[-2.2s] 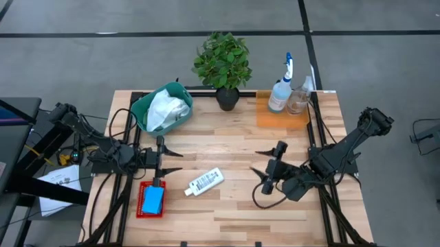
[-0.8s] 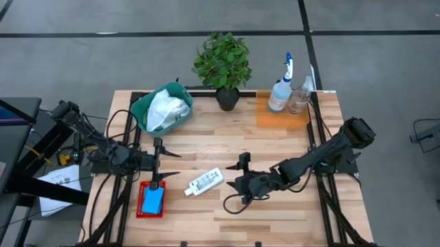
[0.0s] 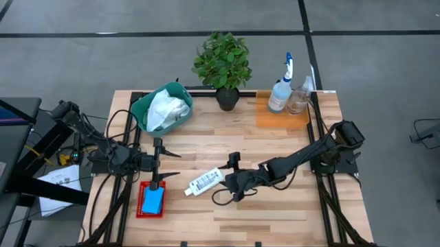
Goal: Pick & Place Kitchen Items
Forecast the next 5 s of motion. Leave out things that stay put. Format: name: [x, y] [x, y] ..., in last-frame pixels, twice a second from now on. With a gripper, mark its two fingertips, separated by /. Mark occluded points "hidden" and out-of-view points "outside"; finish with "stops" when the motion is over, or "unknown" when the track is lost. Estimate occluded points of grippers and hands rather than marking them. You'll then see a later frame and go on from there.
robot's right gripper: [219, 181]/[218, 168] [218, 183]/[216, 169] [216, 189]/[212, 176] [211, 191]/[207, 179] [211, 187]/[207, 175] [213, 185]/[210, 174] [217, 188]/[213, 176] [225, 201]/[220, 189] [215, 194]/[211, 181] stops

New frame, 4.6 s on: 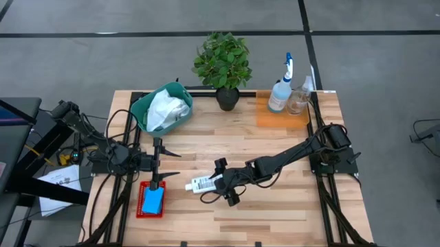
robot's left gripper: [181, 157]/[180, 172] [181, 157]/[180, 172] [181, 157]/[180, 172] [181, 157]/[180, 172] [181, 153]/[181, 168] [186, 168]/[185, 181] [191, 178]/[190, 190] [188, 182]/[189, 193] [188, 181]/[189, 193] [188, 186]/[188, 191] [188, 187]/[188, 192]

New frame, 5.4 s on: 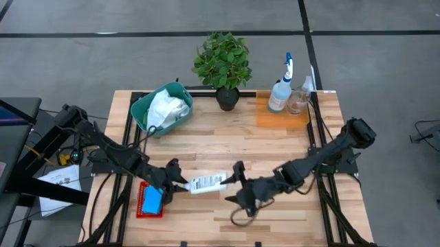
robot's left gripper: [188, 185]/[188, 190] [189, 190]/[187, 195] [188, 192]/[186, 197] [188, 193]/[186, 197] [189, 192]/[186, 199] [194, 172]/[192, 188] [193, 170]/[192, 186] [192, 172]/[191, 188] [192, 175]/[192, 181] [193, 170]/[191, 187] [192, 173]/[191, 185]
robot's right gripper: [224, 197]/[220, 183] [219, 201]/[215, 188] [218, 196]/[214, 183] [219, 195]/[216, 184] [219, 194]/[217, 188] [228, 190]/[227, 183] [227, 185]/[228, 177] [224, 180]/[225, 171] stops

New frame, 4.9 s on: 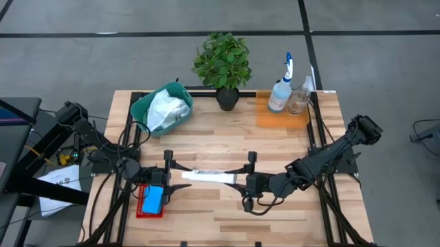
white plastic bottle: [210, 176] [210, 178] [210, 179] [210, 179] [209, 178] [206, 176] [204, 169] [197, 166] [186, 169] stops
robot's left gripper: [192, 171]/[191, 185] [192, 174]/[191, 184] [191, 175]/[191, 183] [191, 176]/[191, 182] [191, 176]/[191, 182] [187, 173]/[186, 180] [189, 162]/[188, 169] [185, 160]/[184, 166] [171, 164]/[172, 169] [171, 166]/[172, 172] [173, 168]/[173, 173]
robot's right gripper: [224, 181]/[225, 173] [224, 182]/[224, 173] [224, 182]/[224, 173] [223, 181]/[224, 173] [223, 182]/[224, 172] [232, 182]/[234, 165] [239, 182]/[241, 165] stops

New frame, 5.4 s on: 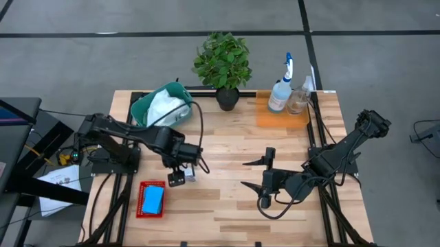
white plastic bottle: [188, 174] [188, 174] [188, 174] [188, 174] [188, 174] [188, 174] [188, 174] [189, 174] [193, 173] [209, 165] [237, 147]
robot's left gripper: [175, 163]/[177, 177] [167, 158]/[169, 172] [170, 161]/[167, 174] [172, 150]/[170, 165] [174, 151]/[172, 165] [173, 151]/[172, 165] [173, 151]/[172, 165] [173, 151]/[172, 165] [175, 151]/[173, 165] [179, 150]/[179, 164] [183, 149]/[182, 162]
robot's right gripper: [241, 182]/[243, 165] [240, 183]/[242, 166] [213, 183]/[214, 166] [189, 174]/[190, 160] [182, 170]/[184, 156] [180, 174]/[182, 161] [182, 175]/[183, 162] [182, 171]/[183, 166] [184, 170]/[184, 164] [203, 164]/[203, 159] [237, 143]/[239, 138]

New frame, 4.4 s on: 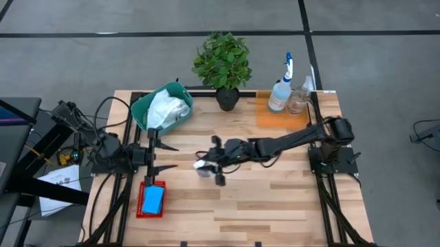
white plastic bottle: [203, 169] [234, 150] [247, 134] [259, 118] [266, 106] [267, 101] [266, 99] [266, 103] [268, 109] stops
robot's left gripper: [179, 151]/[178, 165] [181, 149]/[180, 163] [193, 147]/[193, 160] [204, 150]/[202, 162] stops
robot's right gripper: [196, 166]/[196, 161] [231, 147]/[233, 142] [250, 130]/[252, 126] [259, 112]/[262, 108] [266, 99]/[268, 95] [264, 94]/[267, 89] [262, 92]/[264, 88] [263, 95]/[265, 91] [266, 101]/[269, 98] stops

